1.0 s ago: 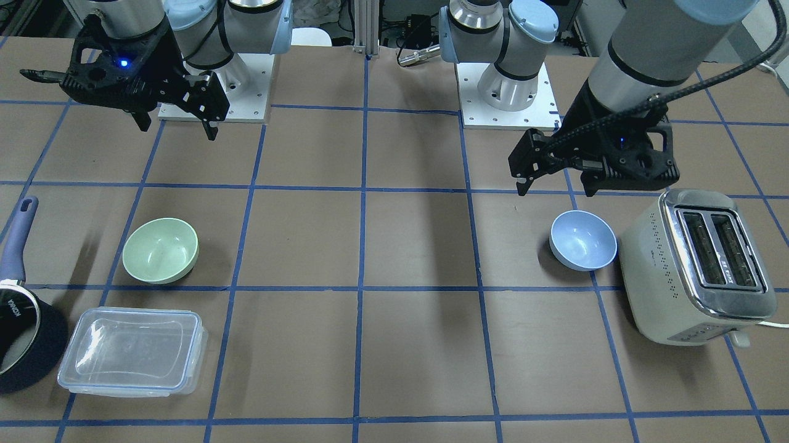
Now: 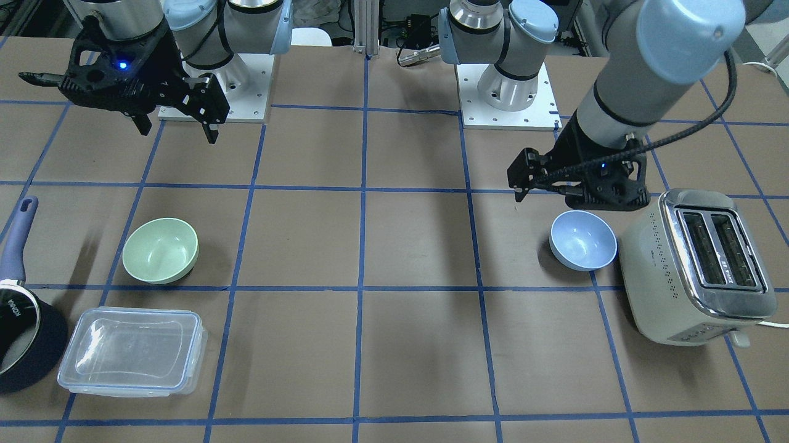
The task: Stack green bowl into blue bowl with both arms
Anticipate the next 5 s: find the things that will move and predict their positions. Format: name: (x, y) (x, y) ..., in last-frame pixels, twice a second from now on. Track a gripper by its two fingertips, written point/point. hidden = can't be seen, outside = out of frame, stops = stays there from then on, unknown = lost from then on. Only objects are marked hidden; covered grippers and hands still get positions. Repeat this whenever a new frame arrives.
green bowl: (160, 250) (160, 250) (160, 250) (160, 250) (160, 250) (159, 250) (157, 250) (155, 250) (191, 252) (267, 250) (333, 255)
blue bowl: (583, 240) (583, 240) (583, 240) (580, 239) (570, 239) (506, 255) (441, 270) (377, 286) (369, 285) stops
robot's left gripper: (574, 199)/(519, 198) (574, 226)/(531, 227) (572, 230)/(534, 232) (553, 232)/(540, 233) (531, 239)/(528, 239) (420, 251)/(417, 251) (351, 269)/(348, 269) (344, 284)/(339, 285) (391, 297)/(348, 298) (519, 267)/(464, 263) (565, 203)/(507, 199)
robot's right gripper: (212, 142)/(151, 134) (193, 182)/(132, 177) (134, 239)/(75, 237) (140, 280)/(84, 282) (149, 279)/(99, 285) (161, 258)/(116, 265) (140, 259)/(128, 261) (122, 257)/(120, 258) (141, 262)/(139, 263) (243, 264)/(241, 265) (311, 260)/(309, 260)

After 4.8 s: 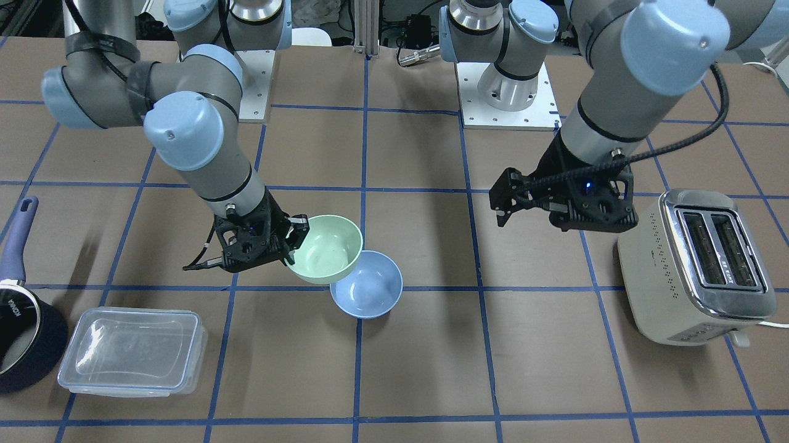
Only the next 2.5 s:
green bowl: (325, 249) (342, 262) (358, 275) (366, 282) stops
robot's left gripper: (557, 228)/(500, 224) (568, 196)/(510, 192) (569, 204)/(511, 200) stops
robot's right gripper: (289, 260)/(287, 261) (327, 267)/(325, 268) (336, 276)/(323, 280) (334, 263)/(288, 273) (318, 254)/(268, 263) (308, 258)/(257, 266)

